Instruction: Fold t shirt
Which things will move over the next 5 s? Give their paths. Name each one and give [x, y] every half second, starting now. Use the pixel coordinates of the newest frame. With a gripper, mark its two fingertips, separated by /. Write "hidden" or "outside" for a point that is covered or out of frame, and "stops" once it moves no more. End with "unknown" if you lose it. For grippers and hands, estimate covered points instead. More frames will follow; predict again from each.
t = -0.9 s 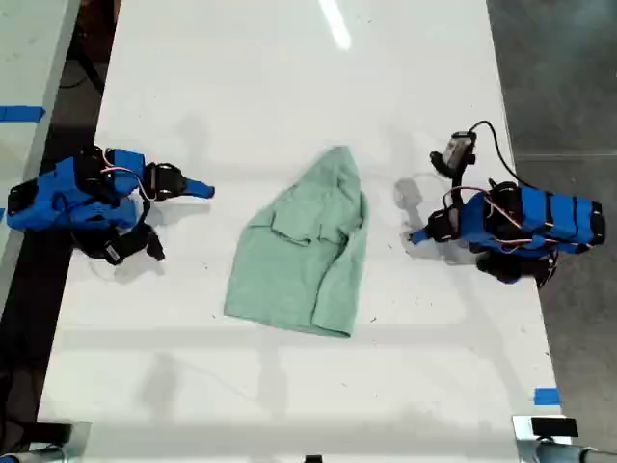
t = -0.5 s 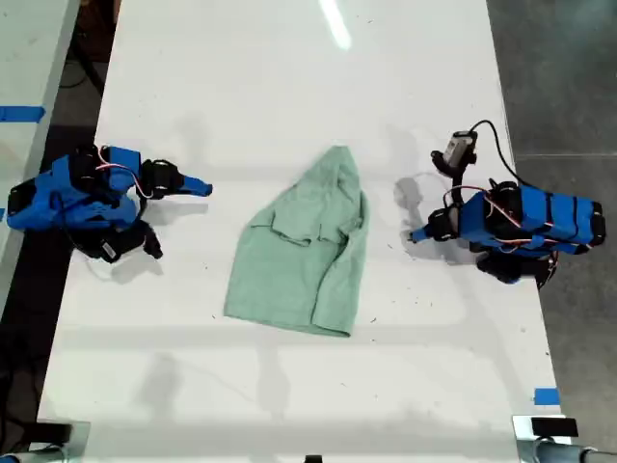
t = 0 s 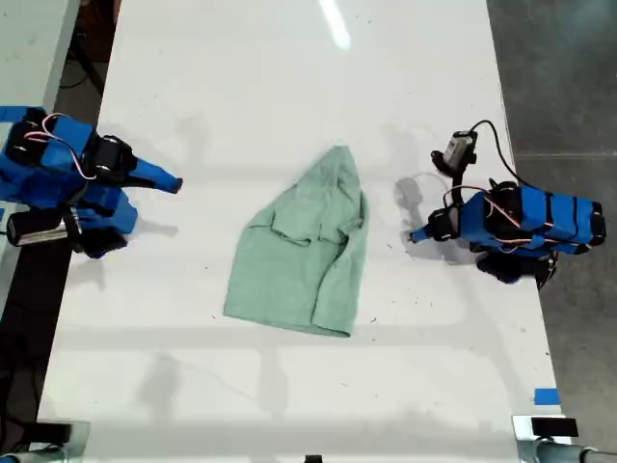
robot's left gripper: [190, 198]/[191, 198] [234, 255]/[246, 260] [231, 277]/[246, 282] [230, 280]/[241, 283] [234, 276]/[234, 277] [264, 275]/[265, 276] [303, 292]/[311, 297] [307, 296]/[319, 306] [269, 253]/[282, 259] [192, 185]/[192, 185] [212, 207]/[212, 207]

